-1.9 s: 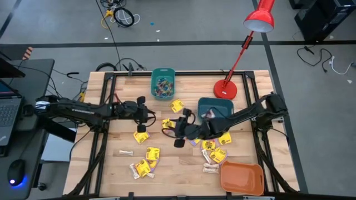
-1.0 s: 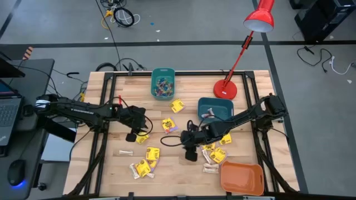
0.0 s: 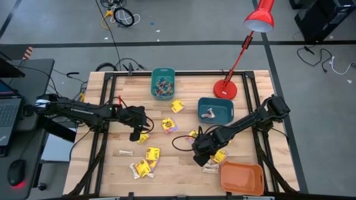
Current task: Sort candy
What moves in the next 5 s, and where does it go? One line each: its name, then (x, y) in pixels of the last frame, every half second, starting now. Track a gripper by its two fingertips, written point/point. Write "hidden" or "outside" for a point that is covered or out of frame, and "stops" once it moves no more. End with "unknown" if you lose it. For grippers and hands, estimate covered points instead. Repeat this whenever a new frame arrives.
robot's left gripper: (150, 127)/(149, 130) (150, 127)/(149, 130) (150, 126)/(149, 129) (150, 126)/(149, 129) (151, 125)/(150, 129) (152, 124)/(152, 127) (152, 124)/(152, 127) (152, 125)/(152, 129) (152, 125)/(152, 128) (140, 140)/(139, 143) (125, 150)/(124, 153)
robot's right gripper: (204, 158)/(208, 155) (202, 158)/(206, 154) (203, 157)/(206, 154) (205, 156)/(206, 155) (202, 147)/(202, 147) (200, 113)/(200, 113) (218, 106)/(218, 106) (223, 110)/(223, 110) (222, 111)/(224, 110) (214, 102)/(216, 101) (201, 104)/(203, 102)

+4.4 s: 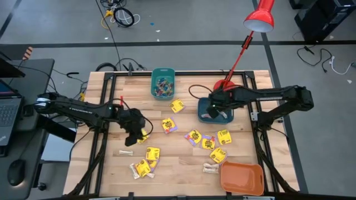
robot's left gripper: (143, 137)/(143, 139) (126, 148)/(125, 151) (124, 150)/(123, 153) (125, 147)/(123, 153) (126, 147)/(125, 154) (126, 149)/(124, 156) (126, 149)/(126, 155) (127, 149)/(126, 156) (126, 149)/(125, 155) (125, 150)/(124, 155) (125, 152)/(125, 154)
robot's right gripper: (217, 105)/(219, 103) (203, 103)/(205, 101) (201, 107)/(203, 105) stops

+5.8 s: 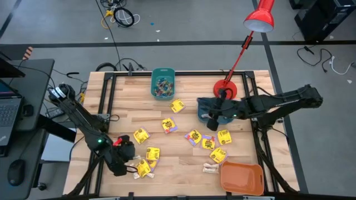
white wrapped candy roll: (135, 158) (161, 134) (184, 106) (198, 104) (205, 107) (205, 108) (202, 109) (202, 111) (203, 112) (204, 114) (206, 115)
robot's left gripper: (132, 158)/(132, 158) (158, 134)/(158, 134) (180, 108)/(180, 108) (198, 103)/(198, 103) (205, 107)/(205, 107) (203, 109)/(203, 109) (200, 110)/(200, 110) (201, 111)/(201, 112) stops
robot's right gripper: (200, 108)/(201, 105) (211, 112)/(212, 109) (219, 108)/(220, 104) (224, 104)/(225, 101) stops

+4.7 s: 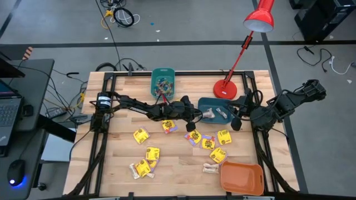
robot's left gripper: (201, 112)/(201, 113) (201, 112)/(202, 114) (202, 117)/(202, 119) (190, 121)/(190, 123) (177, 122)/(177, 125) (170, 117)/(171, 119) (167, 112)/(168, 114) (163, 105)/(164, 107) stops
robot's right gripper: (223, 106)/(224, 103) (223, 106)/(224, 104) (219, 113)/(220, 110) (211, 130)/(211, 126) (206, 145)/(206, 142) (209, 159)/(208, 154) (210, 164)/(209, 157) (209, 168)/(207, 160) (209, 167)/(207, 161) (207, 162)/(207, 161) (205, 160)/(205, 160)

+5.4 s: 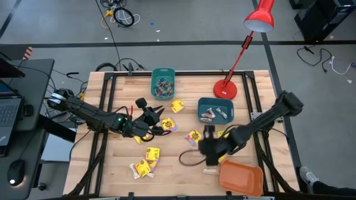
robot's left gripper: (162, 106)/(164, 108) (164, 107)/(166, 110) (165, 107)/(166, 109) (165, 107)/(166, 109) (165, 107)/(166, 109) (165, 107)/(166, 110) (166, 110)/(167, 112) (166, 110)/(167, 113) (165, 111)/(166, 113) (167, 124)/(167, 126) (159, 136)/(159, 138)
robot's right gripper: (200, 145)/(200, 145) (211, 109)/(211, 109) (206, 108)/(206, 107) (211, 108)/(211, 108) (212, 108)/(212, 108) (212, 108)/(212, 107) (209, 108)/(211, 104) (206, 105)/(208, 100) (209, 105)/(211, 100) (201, 114)/(202, 108) (189, 145)/(188, 139)

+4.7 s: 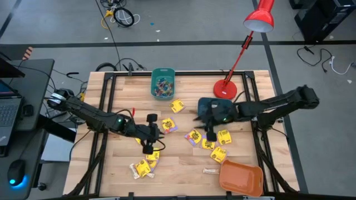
white wrapped candy roll: (211, 171) (211, 171) (211, 171) hidden hidden hidden hidden hidden (197, 124) (204, 108) (209, 106)
robot's left gripper: (164, 134)/(164, 137) (157, 134)/(157, 136) (159, 132)/(159, 135) (158, 134)/(158, 137) (156, 135)/(156, 137) (156, 135)/(156, 137) (156, 133)/(156, 136) (154, 136)/(154, 138) (154, 144)/(154, 145) (152, 143)/(152, 145) (153, 135)/(153, 137)
robot's right gripper: (194, 127)/(194, 121) (194, 154)/(193, 148) (200, 168)/(200, 162) (208, 173)/(209, 168) (207, 174)/(208, 167) (207, 174)/(208, 167) (206, 169)/(206, 167) (200, 164)/(200, 162) (197, 125)/(198, 123) (201, 110)/(201, 108) (208, 109)/(209, 108)

